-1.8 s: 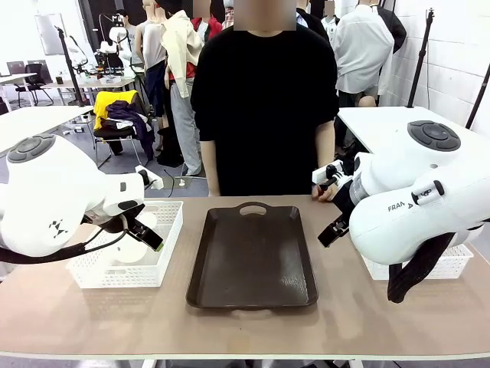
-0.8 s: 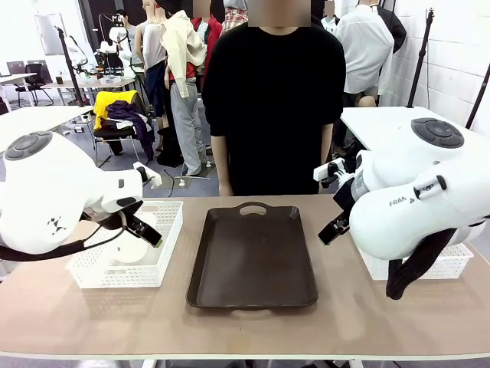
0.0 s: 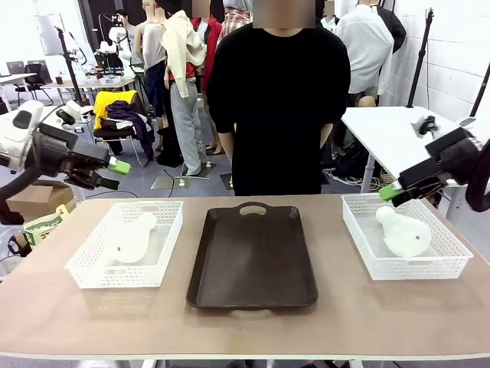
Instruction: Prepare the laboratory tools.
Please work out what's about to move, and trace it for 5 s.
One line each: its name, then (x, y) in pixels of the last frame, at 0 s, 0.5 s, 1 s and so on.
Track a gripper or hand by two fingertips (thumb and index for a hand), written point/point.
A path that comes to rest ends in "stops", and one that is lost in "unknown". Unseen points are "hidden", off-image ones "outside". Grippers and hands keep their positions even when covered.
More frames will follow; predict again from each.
hand on the right: outside outside outside outside (345, 161)/(361, 178) (345, 162)/(362, 183) (346, 163)/(363, 188) (346, 163)/(364, 191) (342, 163)/(360, 185) (338, 163)/(356, 183) (338, 163)/(356, 184)
robot's left gripper: (132, 175)/(121, 188) (118, 170)/(118, 193) (109, 157)/(116, 185) (113, 163)/(118, 191) stops
robot's right gripper: (390, 204)/(378, 198) (397, 195)/(400, 173) (392, 193)/(395, 171) (392, 194)/(394, 171) (392, 194)/(394, 171) (392, 194)/(394, 171) (392, 194)/(394, 171) (404, 175)/(398, 158) (394, 164)/(370, 164) (384, 183)/(356, 185) (390, 200)/(360, 201)

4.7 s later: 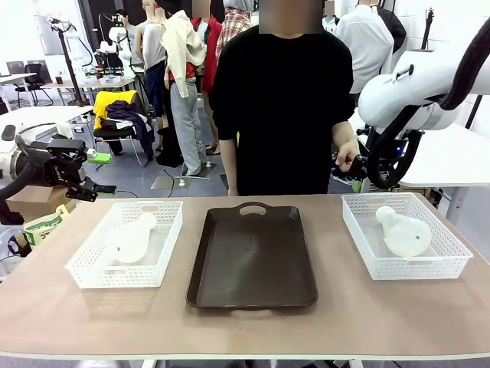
translucent white conical flask: (403, 232) (403, 232) (403, 232) (403, 232) (404, 232) (405, 232) (406, 232) (406, 232) (407, 230) (415, 222) (430, 205)
hand on the left: (239, 207)/(234, 217) (240, 207)/(236, 217) (240, 207)/(236, 217) (240, 207)/(236, 217) (239, 207)/(235, 217) (239, 207)/(234, 217) (239, 207)/(234, 217) (238, 206)/(234, 216) (238, 205)/(234, 215) (238, 203)/(234, 213) (248, 188)/(244, 195)
hand on the right: (338, 163)/(356, 183) (339, 163)/(355, 185) (336, 169)/(348, 185) (330, 185)/(335, 192) (328, 201)/(332, 211) outside outside outside outside outside outside
robot's right gripper: (386, 189)/(357, 191) (396, 207)/(365, 207) (403, 214)/(371, 213) (401, 217)/(372, 216) (399, 218)/(381, 218) (399, 218)/(382, 219) (399, 218)/(382, 218) (399, 218)/(382, 218) (399, 217)/(382, 218) (406, 211)/(389, 211) (422, 191)/(403, 191)

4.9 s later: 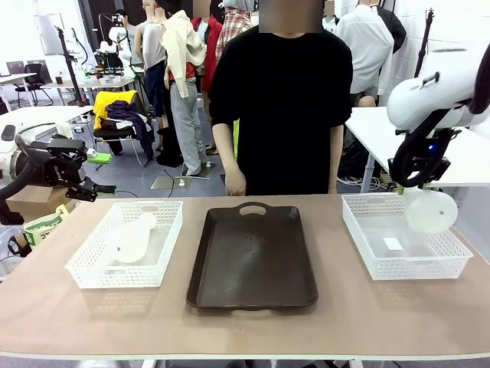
translucent white conical flask: (428, 206) (439, 198) (438, 202) (438, 202) (430, 195) (370, 178) (320, 185) (289, 205) stops
hand on the left: (244, 195)/(239, 202) (261, 163)/(263, 167) (251, 185)/(246, 196) (255, 185)/(250, 197) (252, 188)/(247, 200) (250, 187)/(245, 200) (234, 173)/(215, 159) (217, 153)/(181, 113) (217, 152)/(183, 113) (217, 157)/(187, 118) (214, 165)/(205, 127)
robot's right gripper: (418, 196)/(400, 196) (429, 179)/(409, 179) (427, 181)/(408, 181) (427, 182)/(408, 181) (419, 174)/(400, 174) (360, 147)/(341, 149) (304, 154)/(286, 156) (273, 179)/(256, 183) stops

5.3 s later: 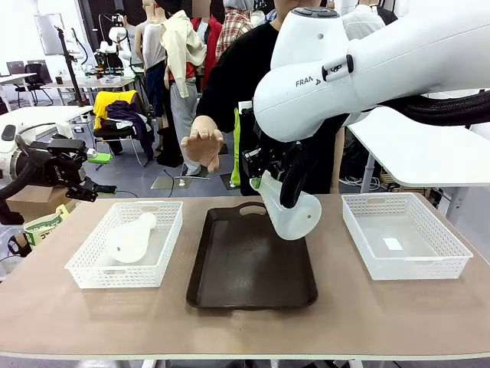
translucent white conical flask: (288, 208) (288, 208) (288, 208) (288, 208) (288, 208) (288, 208) (288, 207) (287, 199) (245, 165) (236, 157) (245, 165)
hand on the left: (212, 171)/(218, 133) (213, 163)/(221, 158) (214, 155)/(224, 182) (219, 179)/(195, 177) (223, 171)/(202, 197) (225, 177)/(199, 201) (231, 178)/(210, 192) (240, 179)/(233, 185) (237, 188)/(231, 197) (230, 198)/(225, 209) (226, 203)/(221, 213)
robot's right gripper: (272, 181)/(255, 185) (272, 181)/(255, 185) (272, 181)/(255, 185) (272, 181)/(255, 185) (272, 181)/(255, 185) (272, 181)/(255, 185) (272, 181)/(255, 185) (271, 173)/(254, 178) (248, 139)/(234, 143) (230, 118)/(216, 117) (238, 145)/(227, 145)

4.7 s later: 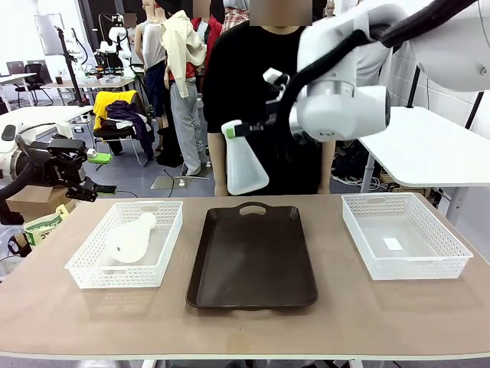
translucent white conical flask: (244, 161) (245, 167) (238, 178) (235, 188) (237, 195) (235, 202) (233, 208) stops
robot's right gripper: (239, 133)/(227, 132) (240, 141)/(228, 141) (225, 147)/(216, 151) (233, 158)/(229, 165) (231, 171)/(226, 178) (224, 178)/(219, 184) (227, 182)/(222, 187) (233, 182)/(226, 189) (246, 186)/(236, 197) (252, 185)/(242, 196) (251, 185)/(241, 197)

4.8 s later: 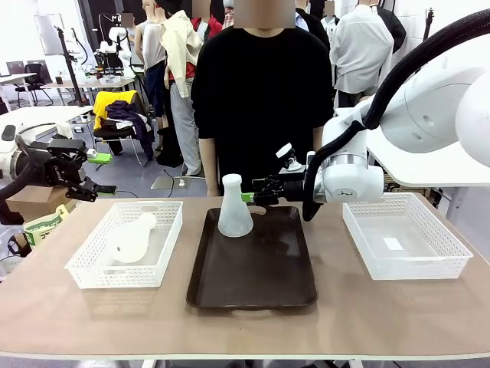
hand on the left: outside outside (219, 195)/(214, 202) (228, 165)/(224, 174) (212, 161)/(198, 172) (185, 176)/(155, 188) (188, 176)/(159, 188) (189, 177)/(161, 189) (188, 178)/(161, 189) (188, 178)/(162, 190) (190, 179)/(163, 192)
robot's left gripper: (110, 162)/(116, 190) (110, 162)/(116, 190) (110, 162)/(116, 190) (110, 162)/(116, 190) (110, 162)/(116, 190) (110, 162)/(116, 190) (110, 162)/(116, 190) (111, 158)/(113, 182) (116, 164)/(97, 166) (141, 205)/(118, 198) (155, 214)/(128, 211)
robot's right gripper: (251, 185)/(241, 197) (252, 185)/(241, 197) (259, 186)/(250, 198) (312, 176)/(304, 188) (339, 178)/(330, 186) stops

